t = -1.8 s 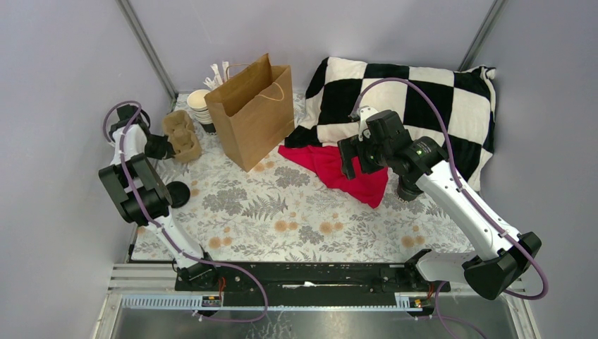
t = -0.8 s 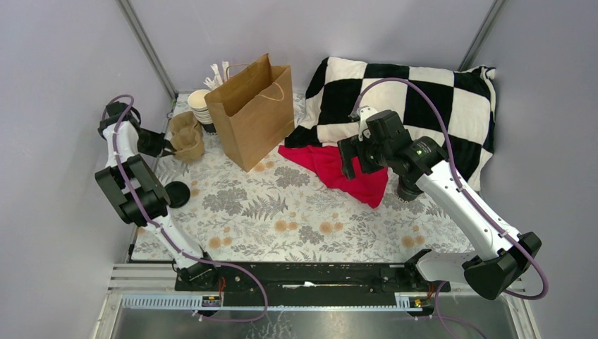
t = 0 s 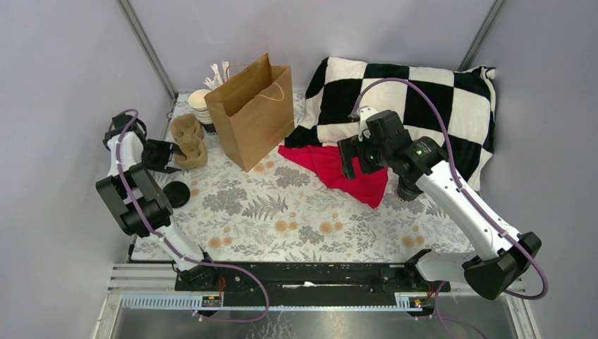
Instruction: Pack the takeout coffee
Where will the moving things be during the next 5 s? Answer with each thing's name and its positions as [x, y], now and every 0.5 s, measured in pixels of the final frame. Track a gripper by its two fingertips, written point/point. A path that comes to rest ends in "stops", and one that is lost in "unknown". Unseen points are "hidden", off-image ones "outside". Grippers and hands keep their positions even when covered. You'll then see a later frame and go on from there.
robot's left gripper: [180, 169]/[184, 156] [187, 168]/[187, 157] [191, 164]/[190, 156] [188, 161]/[188, 157] [185, 156]/[185, 153] [183, 160]/[183, 159] [178, 158]/[178, 157] [179, 165]/[178, 158] [183, 146]/[188, 131] [195, 127]/[202, 121] [192, 136]/[197, 133]

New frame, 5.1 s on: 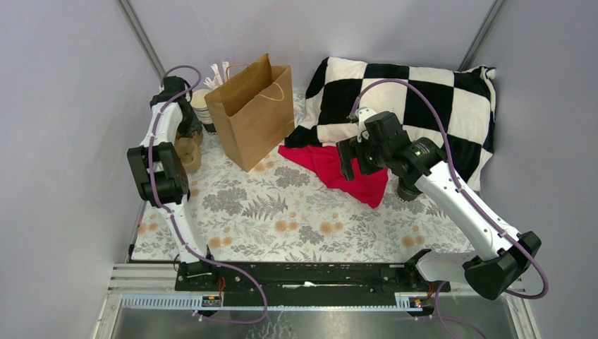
robot's left gripper: [192, 136]/[197, 134] [191, 141]/[195, 139] [191, 143]/[193, 142] [190, 143]/[193, 141] [189, 143]/[193, 141] [189, 143]/[193, 141] [187, 145]/[191, 143] [186, 145]/[191, 142] [188, 145]/[190, 144] [186, 144]/[188, 143] [182, 142]/[183, 141]

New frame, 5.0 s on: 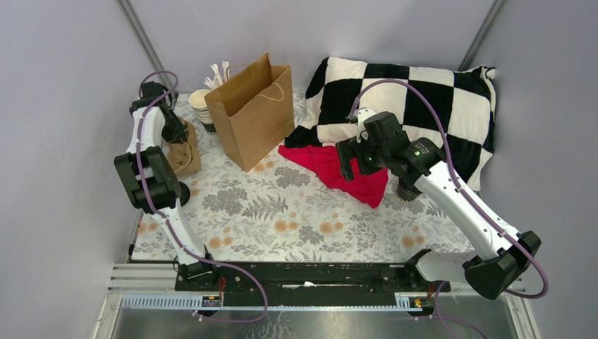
cardboard cup carrier: [184, 148] [189, 151] [189, 151] [179, 94] [197, 83] [206, 88] [207, 88] [207, 87] [212, 89] [224, 96] [358, 80]
robot's left gripper: [182, 142]/[183, 141] [184, 137]/[185, 137] [179, 127]/[180, 126] [178, 92]/[179, 92] [196, 88]/[196, 87] [201, 92]/[201, 91] [204, 92]/[204, 91] [204, 91]/[204, 90] [204, 91]/[204, 90] [205, 96]/[203, 86] [191, 130]/[207, 106]
robot's right gripper: [342, 172]/[368, 161] [341, 172]/[367, 161] [340, 173]/[365, 161] [323, 167]/[347, 157] [233, 155]/[254, 136] [239, 138]/[251, 120] [236, 129]/[244, 115] [236, 128]/[244, 114] [239, 126]/[245, 117] [242, 119]/[242, 119] [378, 104]/[378, 104]

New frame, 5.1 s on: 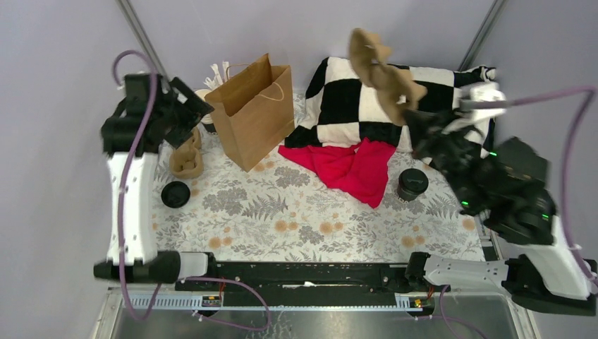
brown paper bag: [250, 111] [250, 111] [250, 111] [242, 122] [248, 143] [269, 156] [278, 161] [274, 163] [273, 162] [273, 158] [275, 163]
cardboard cup carrier: [385, 76] [391, 96] [398, 117] [366, 126] [322, 165] [328, 169] [314, 168] [311, 148] [316, 148] [308, 156] [294, 171]
robot's left gripper: [193, 132]/[212, 108] [204, 118]/[224, 104] [212, 116]/[226, 108] [213, 111]/[213, 111] [225, 147]/[225, 147] [230, 158]/[230, 158] [238, 166]/[238, 166] [226, 158]/[242, 149] [216, 158]/[231, 150] [227, 136]/[227, 136] [231, 145]/[231, 145]
robot's right gripper: [402, 109]/[402, 109] [410, 141]/[410, 141] [419, 145]/[419, 145] [404, 146]/[404, 146] [344, 173]/[344, 173] [372, 180]/[372, 180] [346, 179]/[346, 179] [343, 155]/[343, 155] [348, 154]/[348, 154] [341, 160]/[341, 160] [329, 173]/[329, 173]

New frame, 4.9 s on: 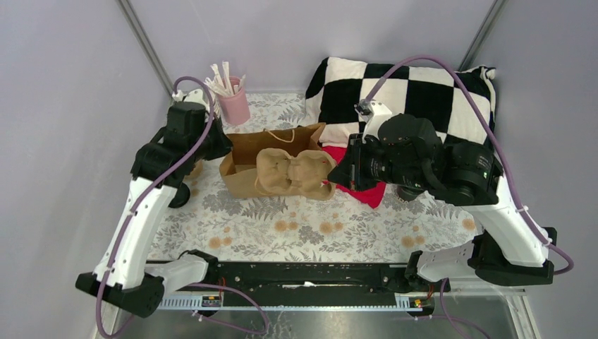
cardboard cup carrier: [295, 173] [290, 163] [290, 161] [298, 163] [279, 166] [285, 158] [288, 165] [292, 156] [292, 156] [292, 149] [288, 145]
robot's left gripper: [232, 143]/[232, 143] [232, 148]/[232, 148] [233, 149]/[233, 149] [234, 149]/[234, 149] [234, 149]/[234, 149] [235, 153]/[235, 153] [235, 155]/[235, 155] [238, 156]/[238, 156] [240, 155]/[240, 155] [243, 153]/[243, 153] [246, 156]/[246, 156]
robot's right gripper: [329, 175]/[329, 175] [320, 166]/[320, 166] [322, 163]/[322, 163] [331, 166]/[331, 166] [310, 167]/[310, 167] [316, 156]/[316, 156] [320, 167]/[320, 167] [333, 152]/[333, 152] [322, 147]/[322, 147] [325, 136]/[325, 136] [304, 140]/[304, 140]

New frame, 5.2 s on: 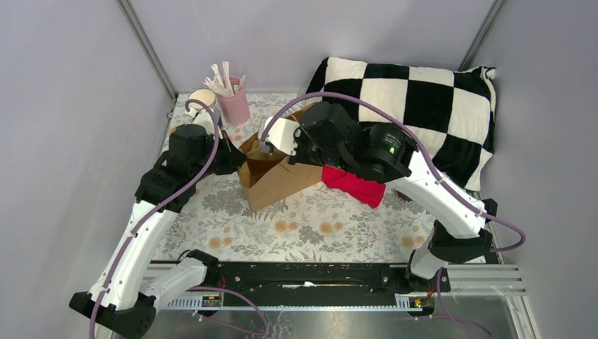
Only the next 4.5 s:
cardboard cup carrier: [285, 145] [284, 148] [287, 160] [285, 164] [285, 161] [281, 158] [277, 158] [273, 157] [270, 160] [272, 165]
robot's right gripper: [300, 141]/[300, 141] [293, 143]/[293, 143] [303, 159]/[303, 159] [303, 161]/[303, 161] [299, 160]/[299, 160] [310, 154]/[310, 154] [295, 152]/[295, 152] [289, 151]/[289, 151] [285, 151]/[286, 151] [294, 137]/[313, 133]

